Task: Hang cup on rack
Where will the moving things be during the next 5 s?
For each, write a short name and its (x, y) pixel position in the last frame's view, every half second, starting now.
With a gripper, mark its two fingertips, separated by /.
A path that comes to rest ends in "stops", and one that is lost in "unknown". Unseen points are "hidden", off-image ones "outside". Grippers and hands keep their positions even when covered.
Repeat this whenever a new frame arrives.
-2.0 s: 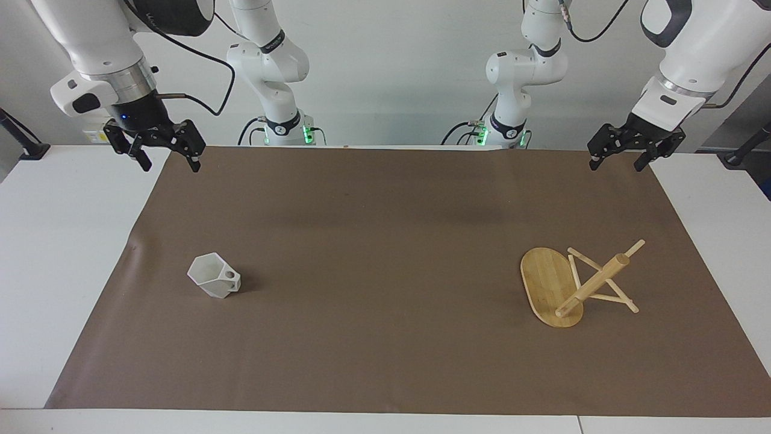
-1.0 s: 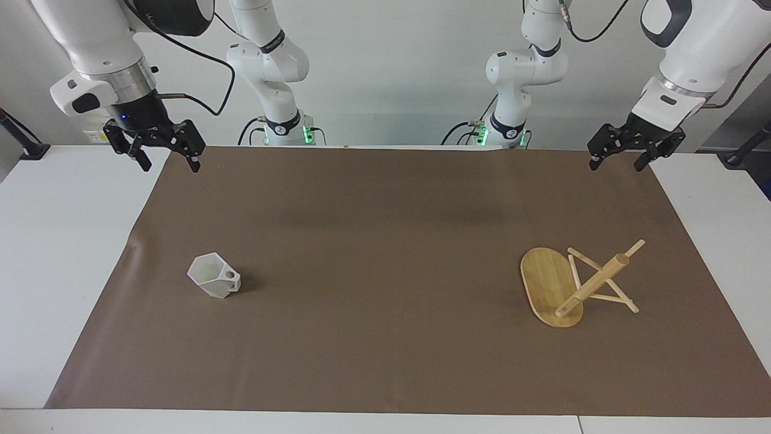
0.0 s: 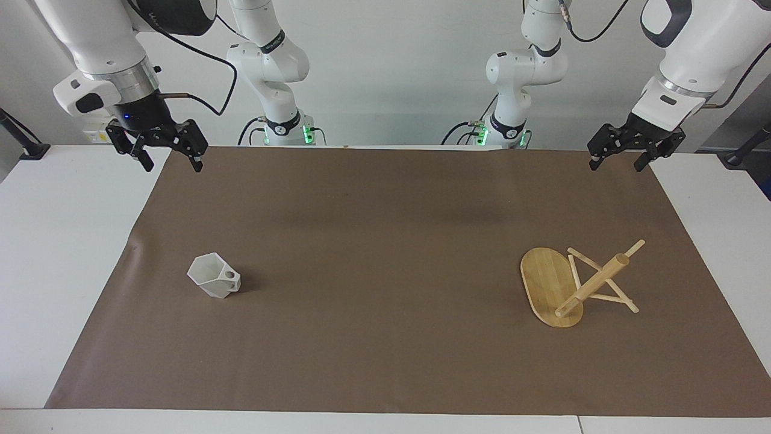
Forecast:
robot's right gripper: (151, 168)/(197, 169) (153, 168)/(198, 169) (156, 170)/(201, 170) (159, 177)/(203, 176) (144, 217)/(188, 211) (163, 266)/(203, 261) (168, 274)/(206, 268) (174, 275)/(211, 271) (175, 274)/(211, 271) (176, 273)/(210, 272) (186, 275)/(204, 275)

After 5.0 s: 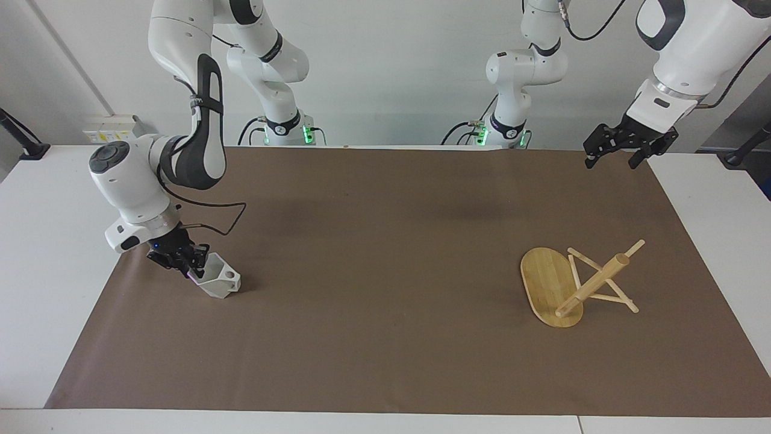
white hexagonal cup: (216, 275) (217, 274) (217, 274) (225, 266) (324, 253) (417, 229) (440, 219) (490, 174) stops
robot's left gripper: (591, 165)/(631, 164) (590, 165)/(630, 163) (582, 163)/(611, 149) (577, 163)/(588, 141) (570, 172)/(564, 144) (553, 181)/(538, 153) (537, 195)/(521, 166) (534, 204)/(518, 175) (520, 200)/(507, 171) (512, 199)/(500, 169) (505, 201)/(494, 172)
robot's right gripper: (188, 275)/(202, 275) (193, 275)/(199, 275) (195, 275)/(196, 275) (203, 267)/(205, 267) (295, 258)/(296, 257) (408, 229)/(410, 228) (459, 191)/(461, 190) (466, 184)/(467, 183) stops

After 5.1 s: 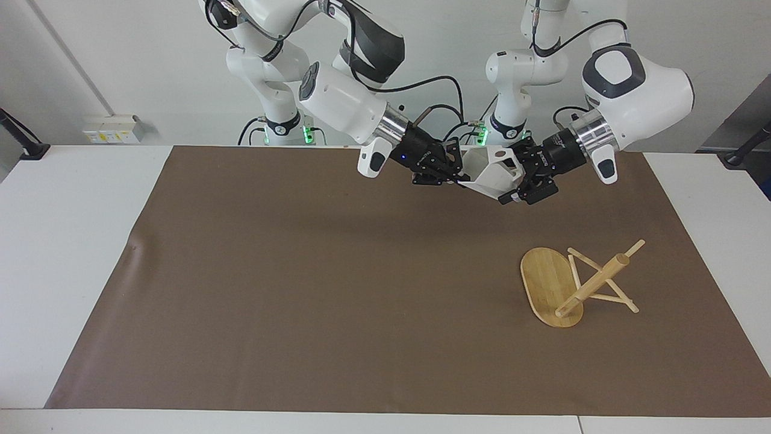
white hexagonal cup: (492, 172) (492, 172) (498, 176) (494, 179) (499, 190) (511, 221) (524, 232) (535, 247) (544, 255) (547, 257) (551, 259)
robot's left gripper: (503, 201)/(493, 172) (500, 198)/(492, 176) (511, 201)/(501, 179) (505, 203)/(497, 180) (511, 216)/(496, 192) (531, 232)/(509, 210) (542, 240)/(517, 221) (551, 252)/(523, 236) (556, 257)/(528, 243) (559, 259)/(531, 245) (562, 261)/(533, 247)
robot's right gripper: (465, 184)/(467, 183) (465, 185)/(467, 183) (453, 191)/(473, 177) (419, 207)/(449, 188) (281, 222)/(319, 214) (190, 231)/(227, 234) (150, 215)/(191, 223) (153, 183)/(194, 190) (158, 176)/(200, 183) (138, 174)/(183, 178) (144, 175)/(188, 179)

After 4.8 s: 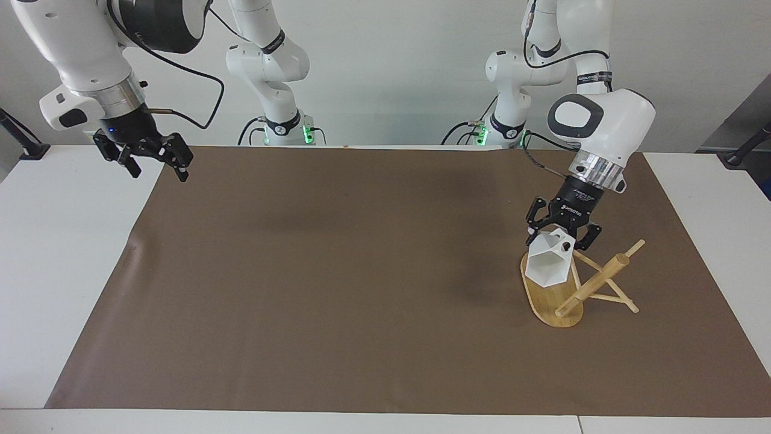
white hexagonal cup: (549, 258) (553, 260) (558, 263) (561, 264) (564, 264) (566, 267) (573, 278) stops
robot's left gripper: (561, 260)/(532, 246) (562, 262)/(534, 249) (567, 263)/(538, 251) (569, 263)/(540, 251) (573, 264)/(544, 253) (572, 266)/(544, 255) (585, 265)/(547, 251) (598, 263)/(559, 249) (616, 248)/(575, 231) (629, 230)/(590, 207) (645, 209)/(613, 184)

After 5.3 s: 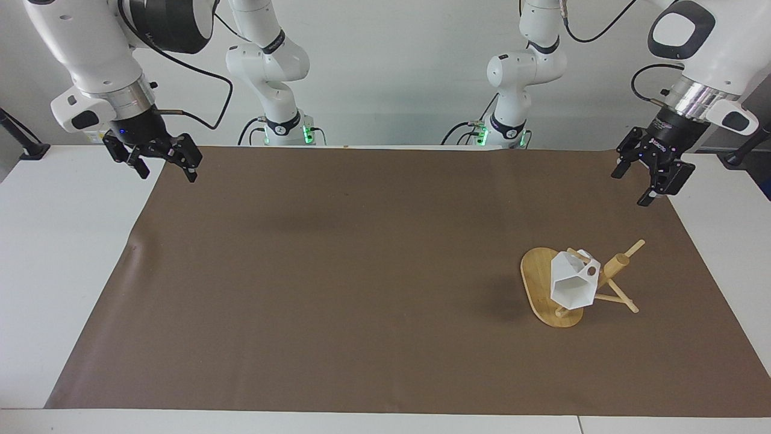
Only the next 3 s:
robot's left gripper: (642, 199)/(623, 174) (626, 191)/(639, 174) (612, 175)/(646, 167) (607, 170)/(644, 165) (593, 153)/(634, 151) (602, 153)/(644, 152) (589, 162)/(631, 162)

